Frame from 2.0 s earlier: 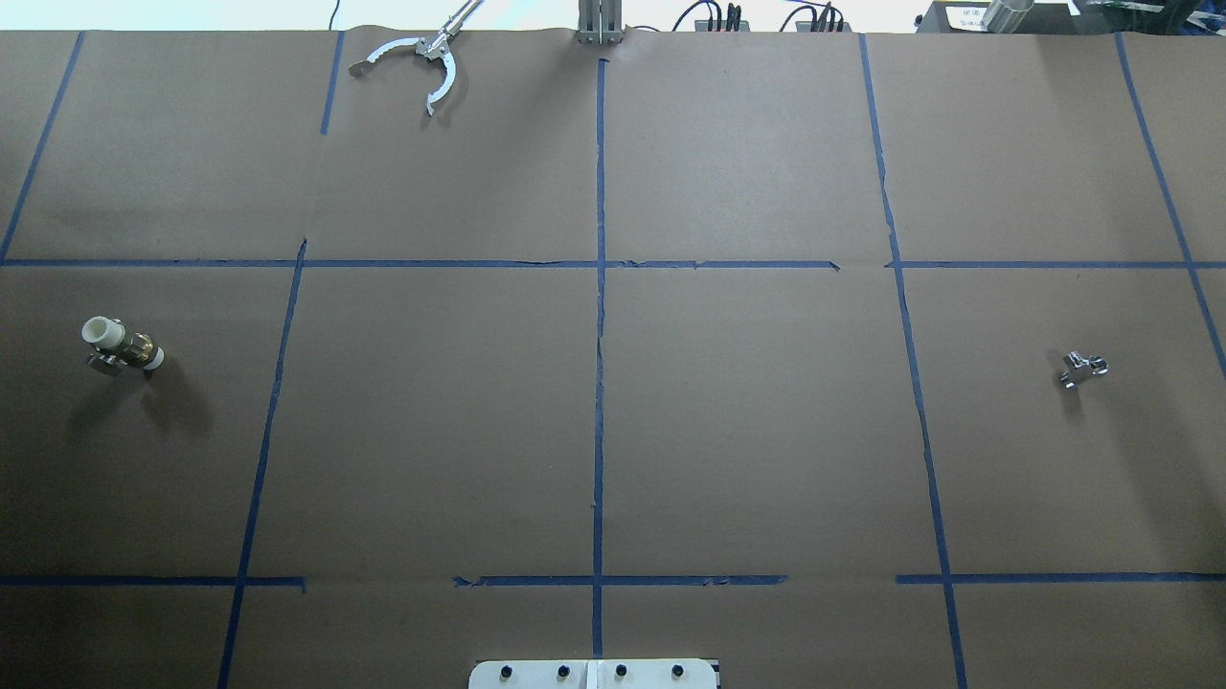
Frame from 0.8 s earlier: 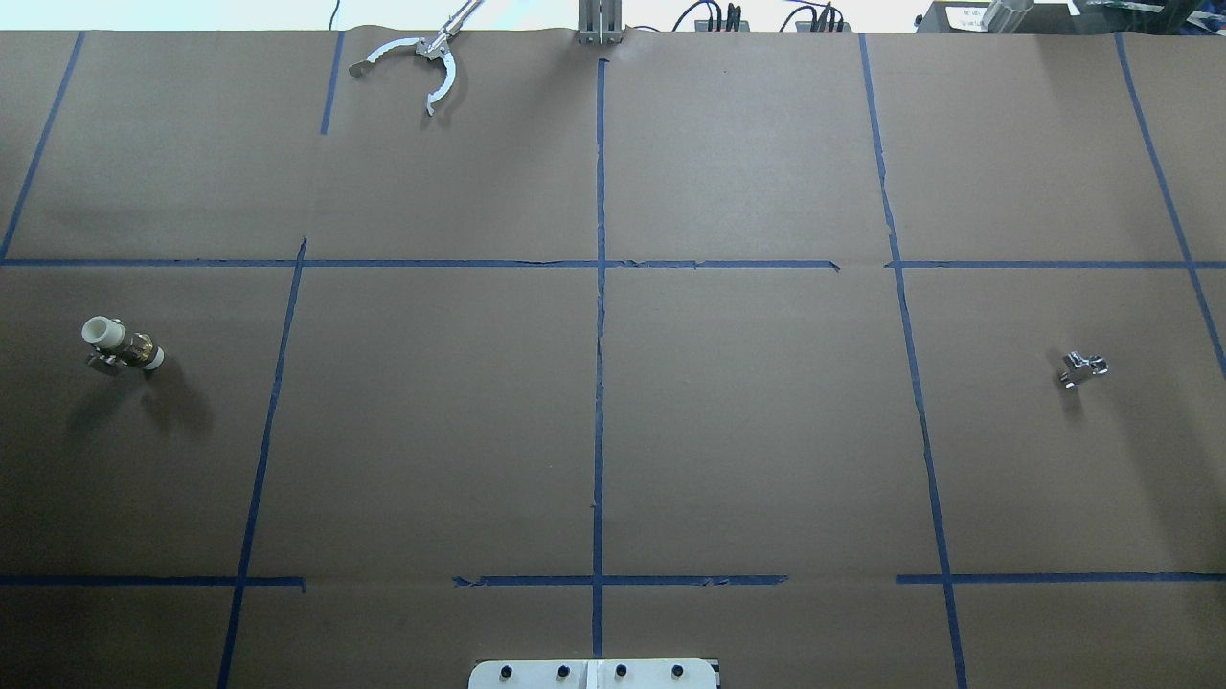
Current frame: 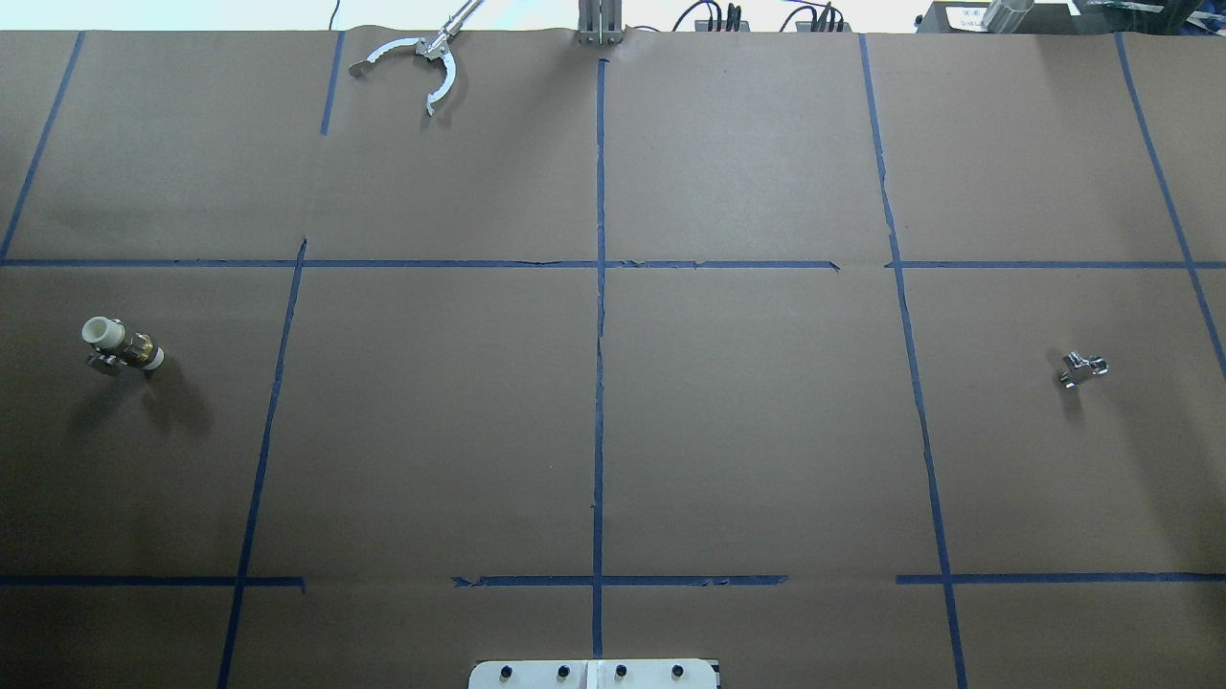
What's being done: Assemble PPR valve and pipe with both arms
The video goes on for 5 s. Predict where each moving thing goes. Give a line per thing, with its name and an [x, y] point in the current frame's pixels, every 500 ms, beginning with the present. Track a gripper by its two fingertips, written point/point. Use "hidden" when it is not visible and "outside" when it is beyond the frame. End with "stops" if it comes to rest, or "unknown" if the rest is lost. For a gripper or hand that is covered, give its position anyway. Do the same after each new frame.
white and brass PPR valve: [123, 346] [123, 346] [123, 346] [123, 346] [123, 346] [123, 346] [129, 338] [240, 313] [497, 348] [612, 346] [607, 352]
robot's left gripper: outside [13, 319]/[85, 327] [42, 321]/[115, 333] [60, 327]/[128, 339] [68, 326]/[131, 337] [76, 329]/[127, 339] [98, 324]/[125, 329] [240, 297]/[268, 299] [491, 340]/[520, 337] [596, 338]/[625, 333] [592, 352]/[620, 347]

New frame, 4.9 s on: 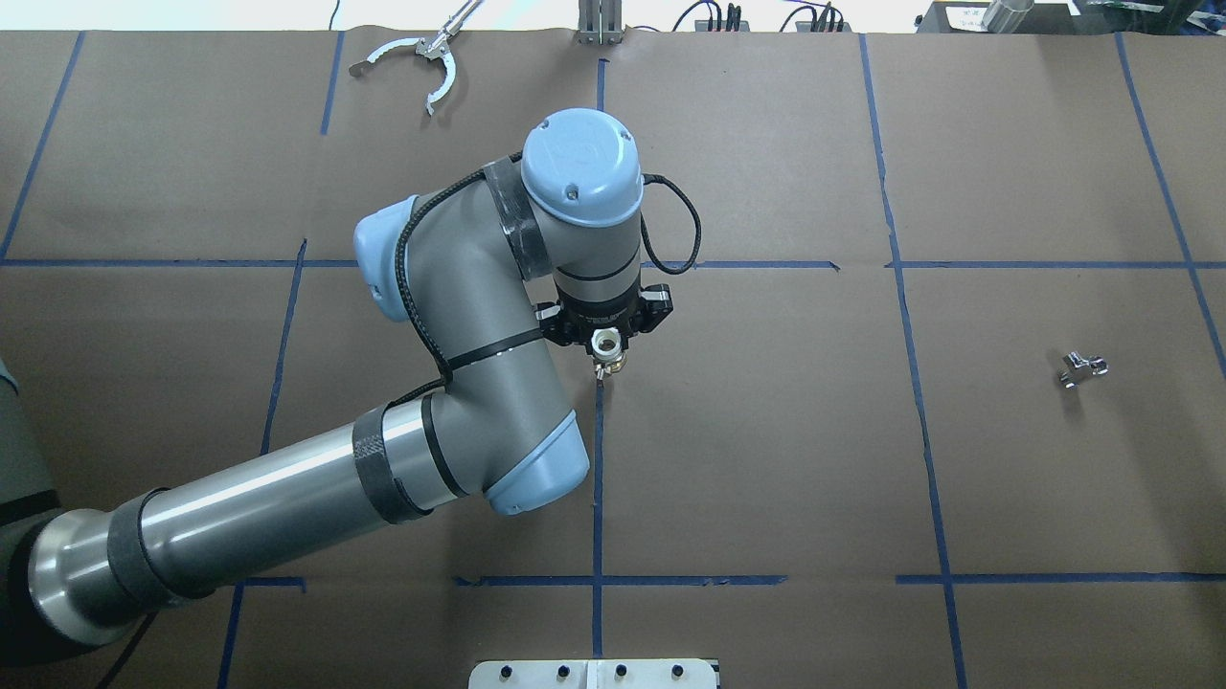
robot's left gripper: [591, 346]/[620, 342] [591, 361]/[620, 357] [586, 363]/[614, 360] [579, 364]/[621, 358] [572, 360]/[633, 352] [518, 353]/[587, 342] [480, 352]/[551, 340] [472, 353]/[542, 341] stops
robot's right gripper: outside outside outside outside outside outside [1118, 374]/[1184, 368] [1075, 387]/[1141, 377] [1063, 379]/[1129, 369] [1066, 376]/[1110, 370] [1074, 372]/[1093, 369]

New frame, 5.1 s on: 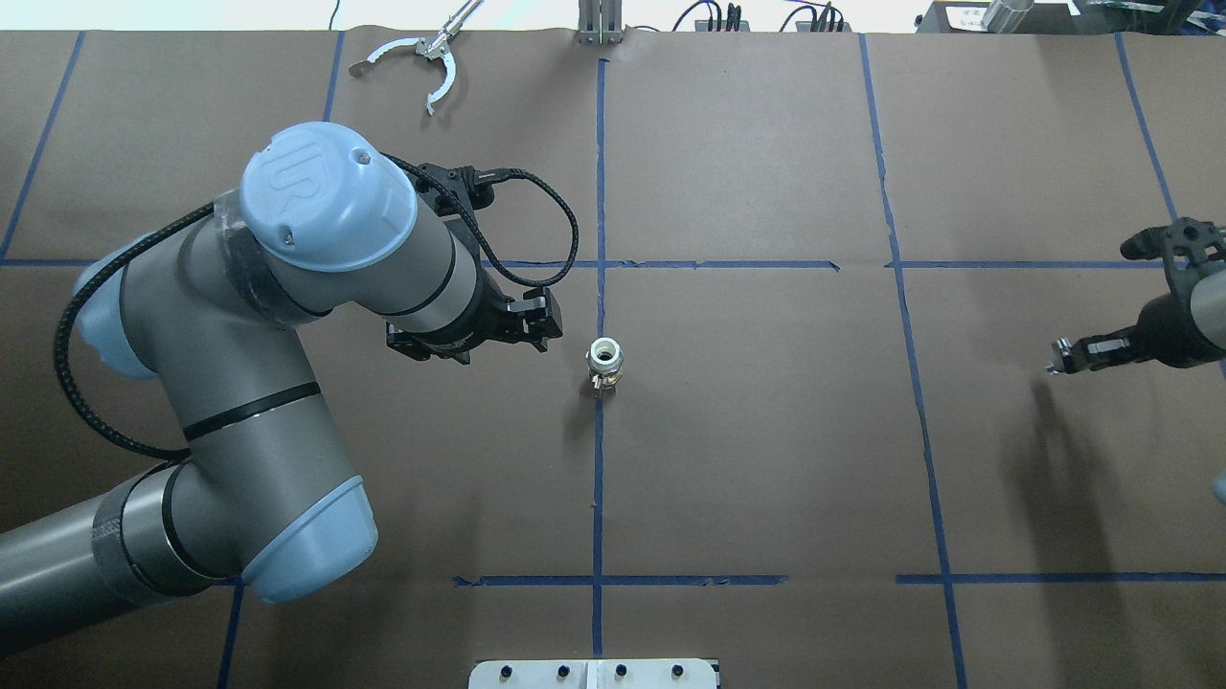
small chrome pipe fitting: [1069, 356] [897, 320] [801, 325] [707, 330] [612, 335] [605, 338] stops
robot's left gripper: [470, 355]/[540, 343] [459, 357]/[529, 346] [425, 370]/[496, 359] [411, 376]/[482, 365] [412, 377]/[484, 366] [412, 378]/[484, 367] [412, 378]/[484, 367] [413, 378]/[484, 367] [413, 378]/[484, 367] [408, 370]/[481, 358] [355, 347]/[428, 340]
robot's right gripper: [1064, 365]/[1083, 362] [896, 329]/[915, 333] [677, 326]/[699, 337] [606, 325]/[628, 337] [597, 330]/[618, 341] [593, 337]/[614, 347] [595, 338]/[616, 348] [596, 340]/[618, 350] [583, 338]/[628, 359] [582, 309]/[650, 344] [763, 296]/[839, 331]

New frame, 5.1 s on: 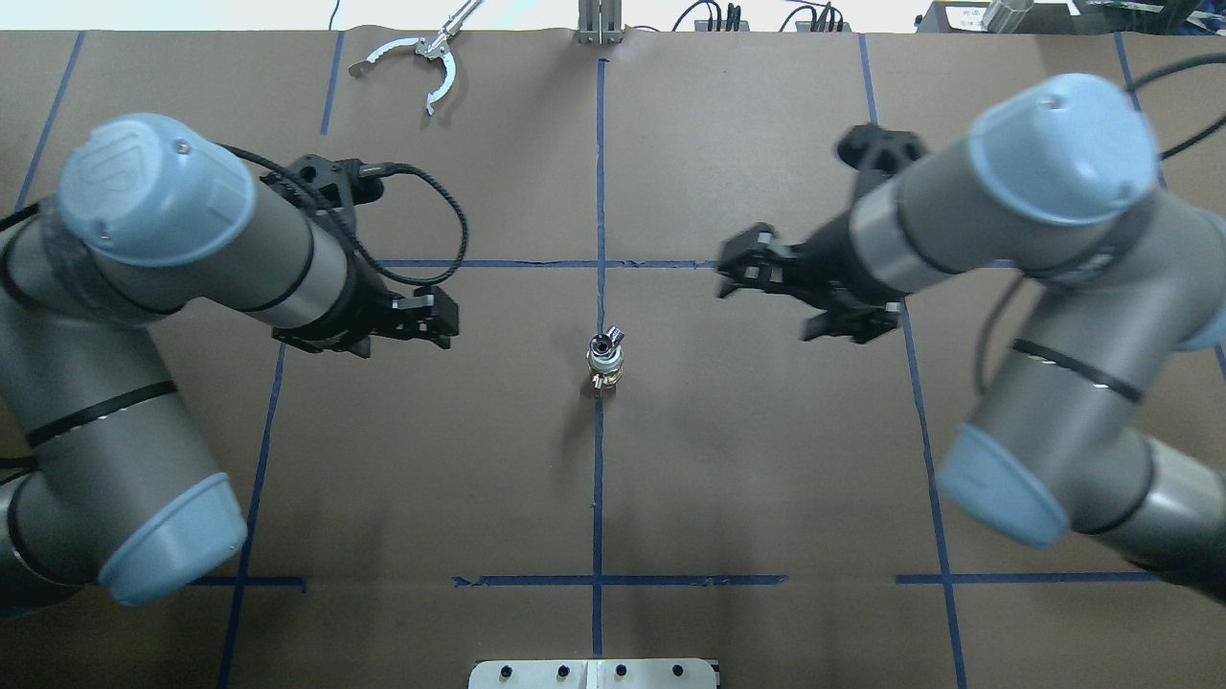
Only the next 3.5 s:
robot's left gripper: [330, 344]/[403, 339] [170, 300]/[243, 315] [24, 241]/[107, 273] outside outside outside outside outside
robot's right gripper: [807, 300]/[883, 330] [1054, 297]/[1133, 306] outside outside outside outside stops

